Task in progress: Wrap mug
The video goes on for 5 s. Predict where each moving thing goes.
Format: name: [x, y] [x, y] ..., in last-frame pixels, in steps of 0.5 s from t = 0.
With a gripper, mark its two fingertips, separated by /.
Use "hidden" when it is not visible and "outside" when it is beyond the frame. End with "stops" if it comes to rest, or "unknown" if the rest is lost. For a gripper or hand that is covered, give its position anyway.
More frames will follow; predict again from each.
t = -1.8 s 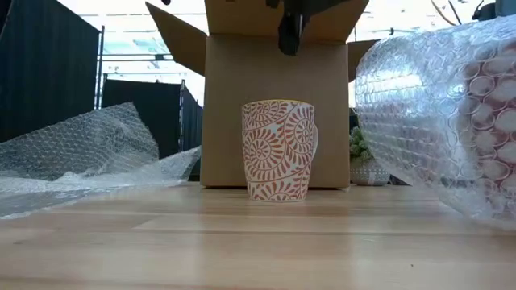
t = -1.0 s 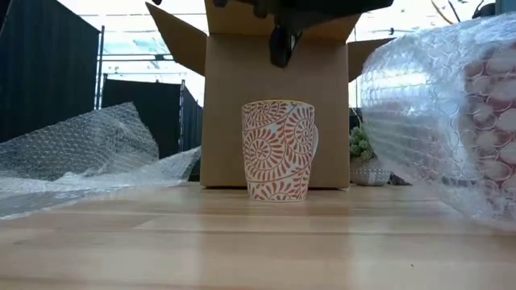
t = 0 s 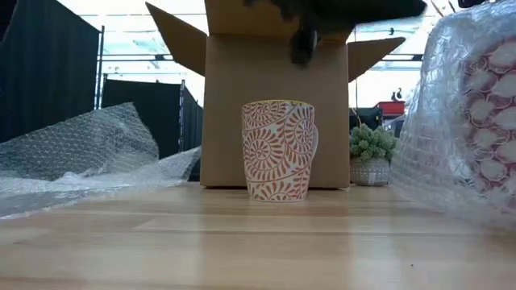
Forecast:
clear bubble wrap sheet: [465, 118] [470, 120] [476, 123] [479, 125] [480, 125] [480, 126] [483, 125] [484, 123] [483, 120] stops
left gripper: [425, 8]/[418, 2] [452, 23]/[445, 14] [479, 38]/[472, 26] [496, 46]/[488, 33] [497, 44]/[489, 32] [499, 43]/[491, 31] [501, 41]/[492, 29] [496, 40]/[489, 28] [492, 46]/[486, 34] [492, 50]/[487, 37] [499, 44]/[494, 31]

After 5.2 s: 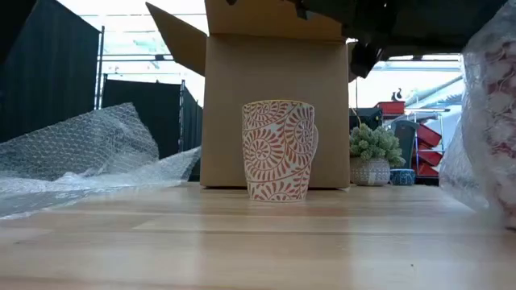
red and white lattice-patterned mug: [503, 127] [510, 129] [506, 131] [506, 131] [506, 131] [506, 131] [511, 131] hidden hidden [514, 129] [514, 129]
clear bubble wrap sheet: [488, 121] [492, 125] [494, 122] [497, 118] [497, 118] [497, 118] [499, 119] stops

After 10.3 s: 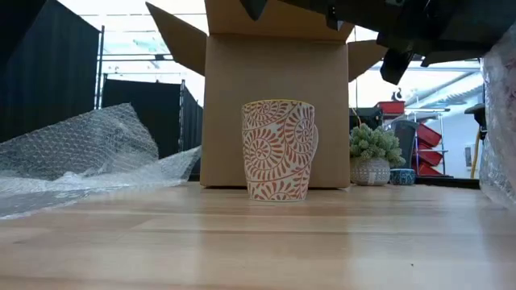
red and white lattice-patterned mug: [514, 129] [514, 129] [514, 127] [512, 124] [505, 123] [508, 127] [511, 131] [513, 138] [514, 148] [513, 153] [509, 154]
clear bubble wrap sheet: [501, 119] [501, 119] [503, 118] [501, 121] [487, 132] [488, 127] [490, 123] [484, 115] [485, 124] [486, 133] [480, 135]
left gripper: outside outside outside outside outside outside outside [443, 54]/[456, 12] [485, 111]/[489, 39] outside outside

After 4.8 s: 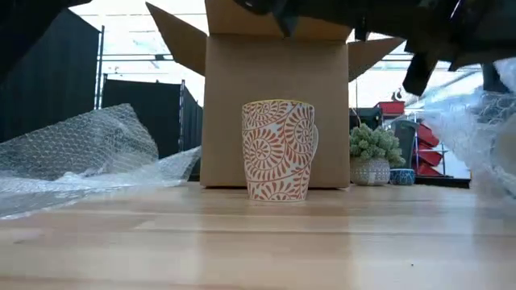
red and white lattice-patterned mug: [511, 153] [506, 155] [506, 155] [506, 155] [493, 165] [496, 153] [472, 141] [474, 124] [477, 107] [480, 90] [481, 109]
clear bubble wrap sheet: [482, 133] [476, 139] [476, 139] [476, 122] [468, 149] [474, 135] [457, 129] [456, 120] [454, 111] [453, 101] [454, 113]
left gripper: outside outside outside outside outside [488, 121]/[496, 101] [460, 113]/[469, 97] [464, 90]/[473, 75] [468, 67]/[476, 54] [472, 44]/[480, 32] [481, 52]/[488, 40]

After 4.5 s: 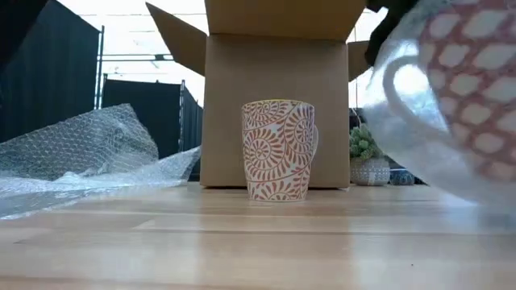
red and white lattice-patterned mug: [480, 90] [481, 109] [482, 127] [484, 131] [486, 133] stops
clear bubble wrap sheet: [453, 101] [454, 113] [455, 125] [455, 128] [455, 129] [455, 130] stops
left gripper: [472, 44]/[480, 32] [481, 52]/[488, 40] [490, 59]/[497, 47] [494, 60]/[501, 48] [498, 60]/[503, 48] stops

